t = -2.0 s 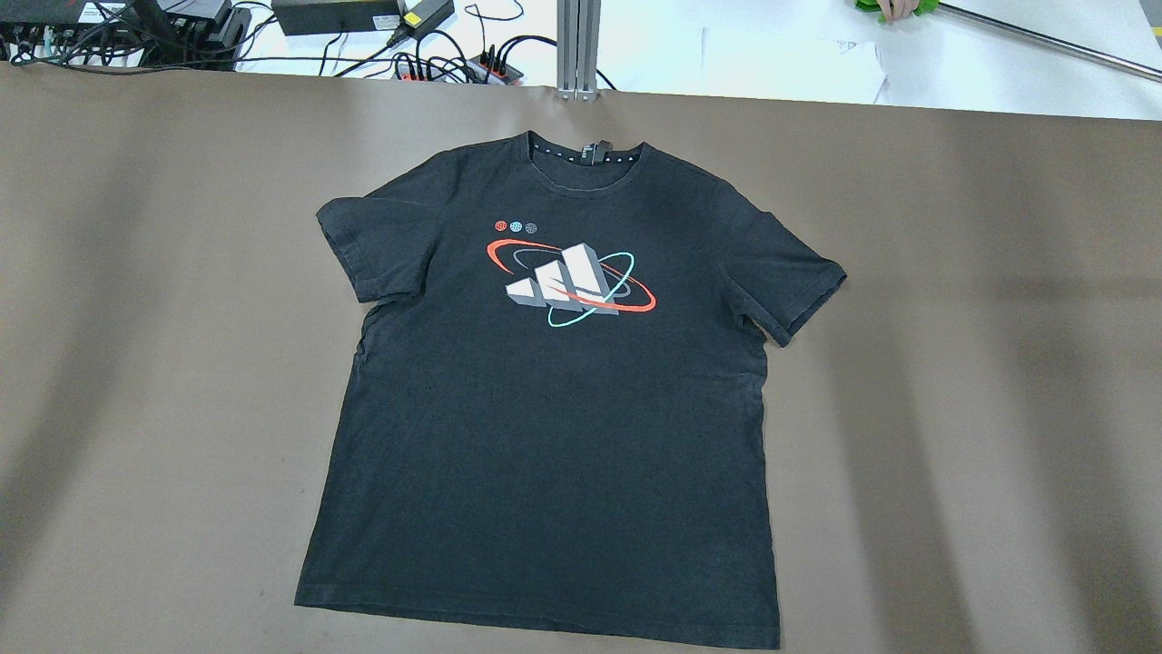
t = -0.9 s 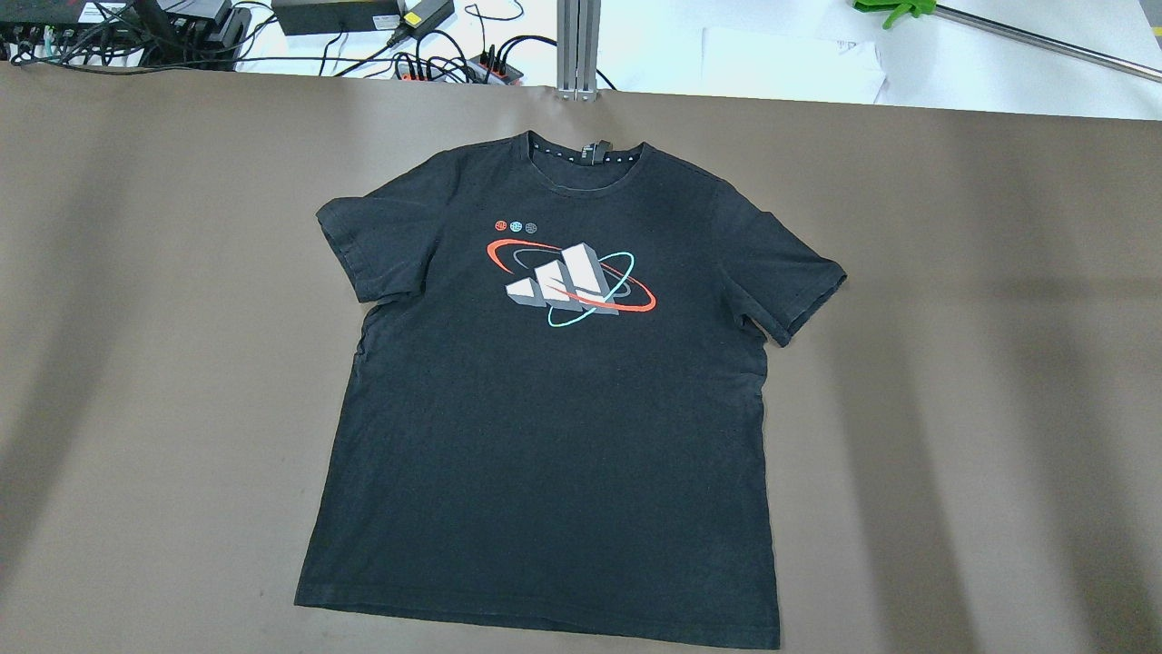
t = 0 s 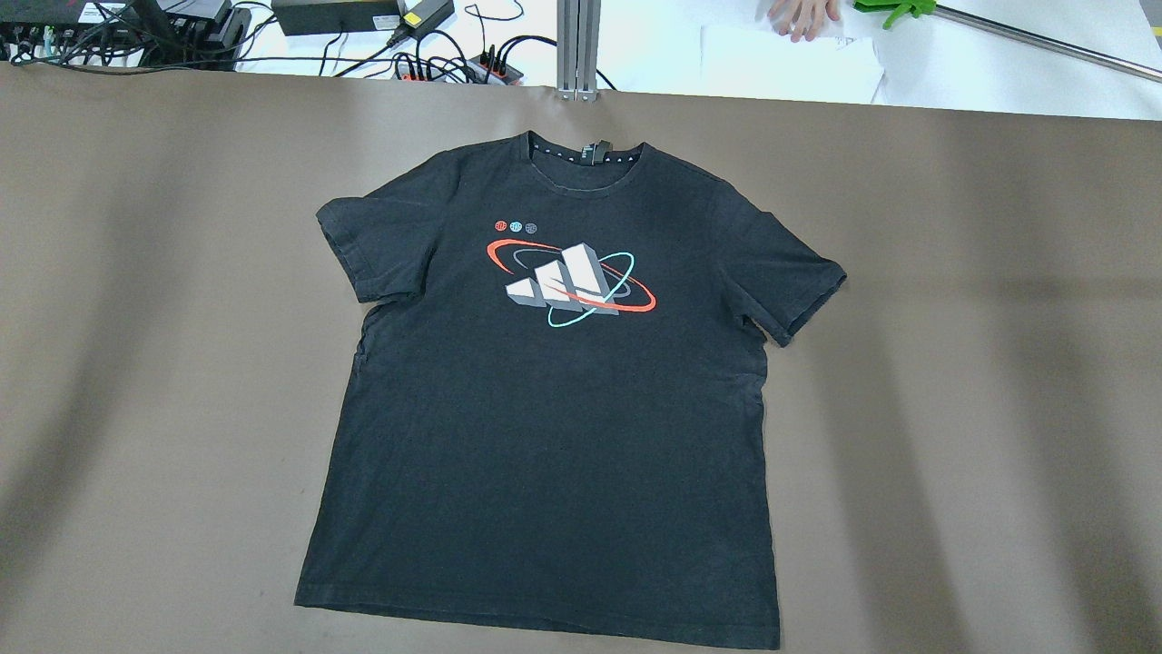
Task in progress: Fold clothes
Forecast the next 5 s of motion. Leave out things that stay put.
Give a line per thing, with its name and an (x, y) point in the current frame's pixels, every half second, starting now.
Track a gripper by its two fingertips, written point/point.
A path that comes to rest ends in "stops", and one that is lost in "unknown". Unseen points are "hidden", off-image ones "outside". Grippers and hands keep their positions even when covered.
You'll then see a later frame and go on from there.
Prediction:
robot's left gripper: outside (36, 110)/(105, 139) (190, 131)/(250, 145) (240, 128)/(299, 137) (265, 140)/(324, 148) stops
robot's right gripper: outside outside (1050, 199)/(1120, 185) (927, 245)/(987, 239) (850, 262)/(906, 260) (825, 265)/(880, 263) (815, 274)/(869, 271) (820, 275)/(851, 273) (824, 266)/(824, 266) (795, 231)/(795, 231) (687, 175)/(687, 175)

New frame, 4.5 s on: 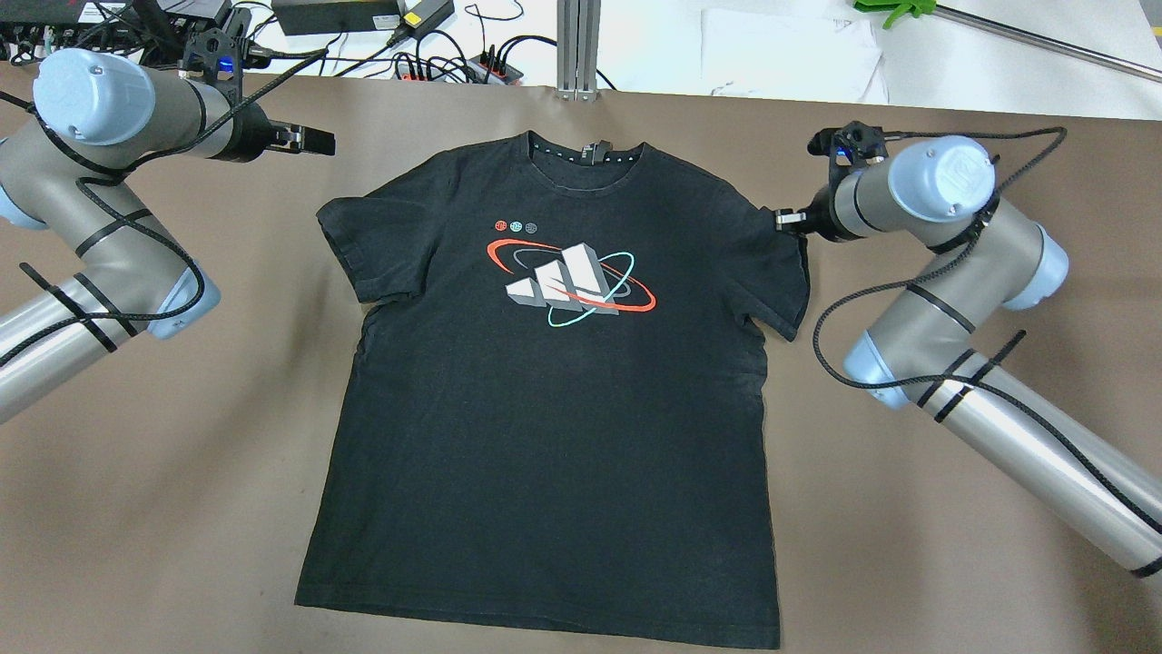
robot's left gripper: (274, 139)/(333, 147) (271, 141)/(330, 148) (271, 142)/(330, 150) (273, 140)/(332, 148) (283, 147)/(341, 155) (303, 183)/(357, 194) (309, 194)/(362, 206) (308, 199)/(359, 212) (317, 207)/(359, 217) (340, 216)/(343, 216) (363, 206)/(365, 207)
robot's right gripper: (794, 230)/(794, 230) (685, 174)/(686, 174) (622, 181)/(629, 181) (589, 165)/(644, 170) (590, 148)/(652, 156) (591, 147)/(653, 155) (591, 146)/(653, 154) (589, 147)/(652, 156) (588, 150)/(651, 158) (594, 154)/(657, 162) (600, 156)/(662, 164)

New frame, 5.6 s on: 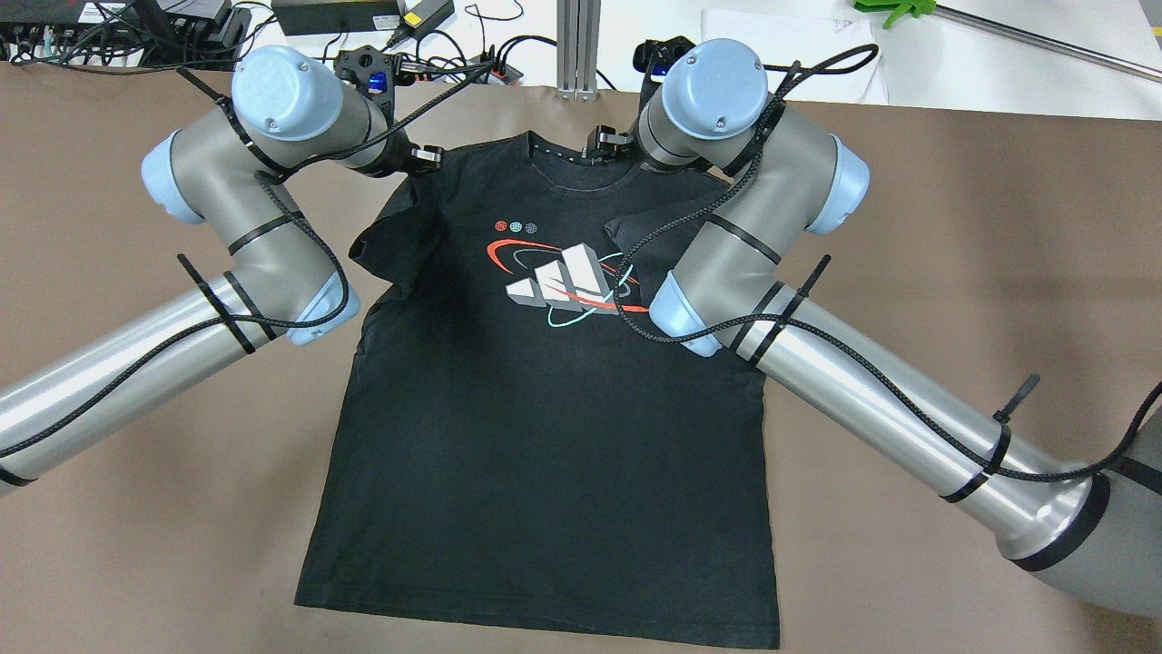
robot's left gripper: (424, 166)/(426, 167) (486, 172)/(488, 172) (502, 186)/(504, 186) (494, 184)/(496, 184) (492, 187)/(494, 187) (499, 190)/(501, 190) (509, 194)/(512, 194) (495, 186)/(540, 185) (485, 195)/(546, 184) (381, 248)/(440, 231) (323, 311)/(381, 290)
robot's right gripper: (610, 159)/(672, 167) (619, 165)/(680, 172) (622, 169)/(683, 177) (622, 171)/(682, 178) (621, 171)/(682, 178) (623, 170)/(684, 177) (625, 169)/(686, 176) (632, 159)/(693, 167) (645, 190)/(706, 199) (703, 295)/(764, 307) (734, 378)/(794, 397)

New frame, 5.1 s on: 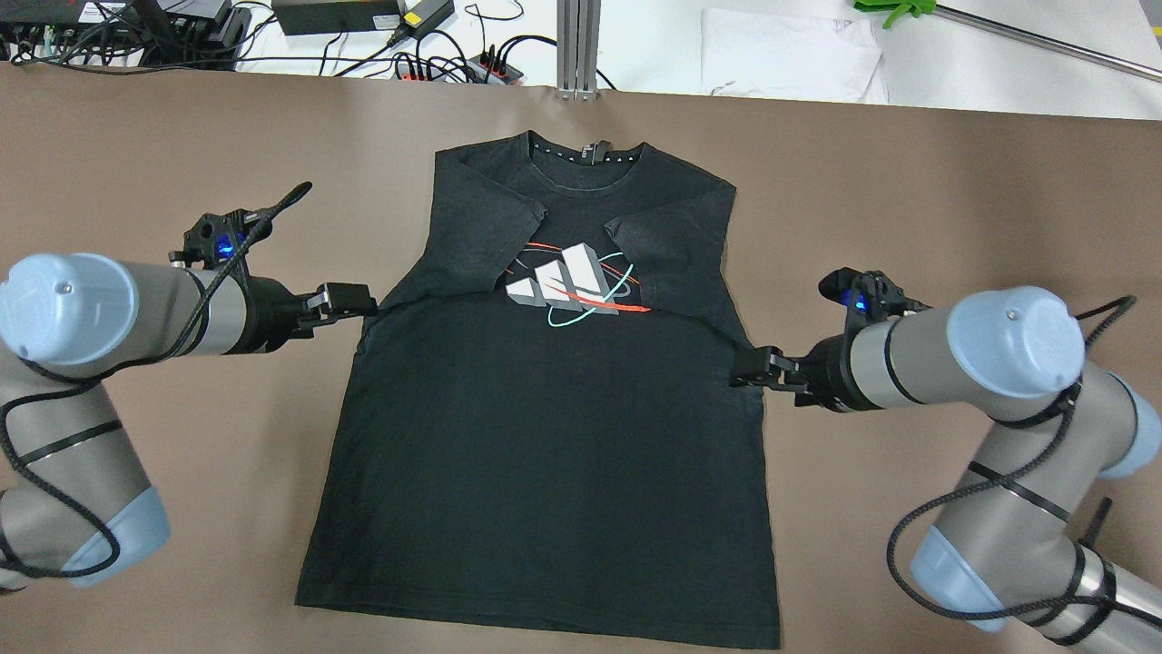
robot's left gripper: (316, 329)/(375, 308) (264, 402)/(323, 385) (267, 424)/(327, 409) (268, 427)/(328, 411) (267, 425)/(327, 410) (270, 425)/(329, 409) (270, 425)/(330, 410) (285, 459)/(345, 444) (284, 509)/(344, 498) (283, 567)/(344, 560) (286, 591)/(347, 584)
robot's right gripper: (752, 395)/(811, 414) (763, 509)/(820, 527) (731, 591)/(789, 607) (738, 617)/(797, 630) (739, 629)/(795, 641) (756, 638)/(768, 641) (759, 640)/(761, 640) (749, 636)/(751, 636) (757, 621)/(758, 622) stops

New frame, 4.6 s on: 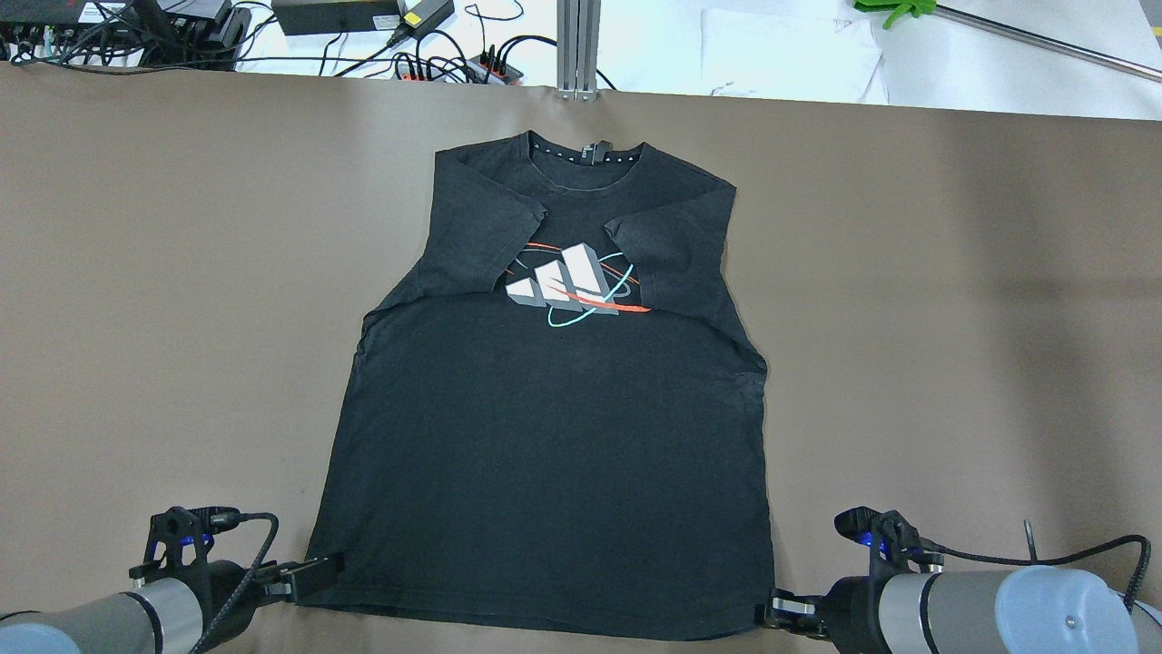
black printed T-shirt: (557, 407) (557, 407) (557, 407) (559, 409) (562, 419) (565, 453) (569, 486) (569, 483) (567, 456) (566, 439) (564, 433)
robot's left gripper: (285, 578)/(346, 571) (286, 592)/(347, 586) (298, 592)/(337, 588) (328, 594)/(330, 593) (309, 605)/(311, 605) outside (290, 625)/(292, 624) (350, 485)/(351, 484) (343, 416)/(345, 415) (356, 379)/(358, 378) (330, 345)/(331, 344)
robot's right gripper: (758, 615)/(760, 616) (758, 616)/(760, 617) (757, 617)/(758, 618) (758, 619)/(760, 620) (797, 633)/(799, 634) outside (838, 614)/(840, 615) (805, 481)/(807, 482) (780, 409)/(782, 410) (789, 381)/(790, 382) (803, 365)/(805, 366)

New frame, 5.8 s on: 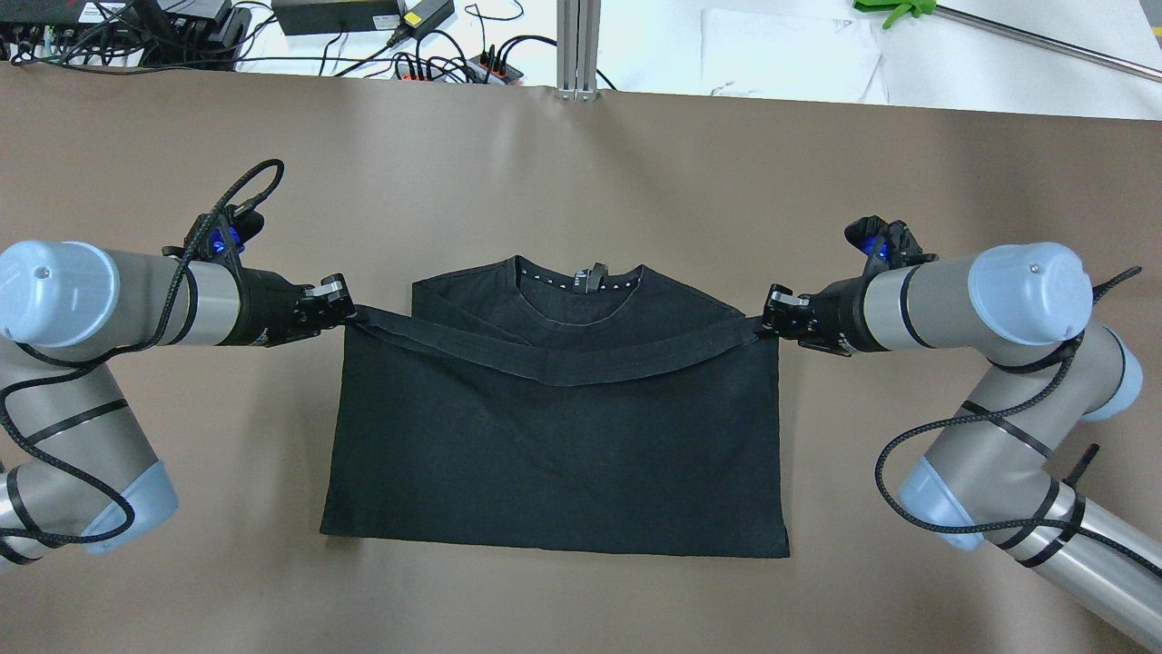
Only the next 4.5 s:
black printed T-shirt: (561, 423) (561, 410) (562, 402) stops
robot's left gripper: (363, 319)/(365, 318) (352, 297)/(354, 296) (351, 287)/(353, 286) (348, 289)/(350, 288) (361, 283)/(363, 282) (356, 280)/(366, 273) (324, 277)/(370, 246) (318, 274)/(370, 239) stops
robot's right gripper: (759, 327)/(761, 328) (774, 300)/(776, 300) (784, 298)/(786, 299) (791, 306)/(792, 307) (773, 301)/(774, 301) (767, 298)/(783, 307) (780, 300)/(831, 333) (796, 397)/(850, 426) (748, 481)/(805, 504) (748, 508)/(806, 531)

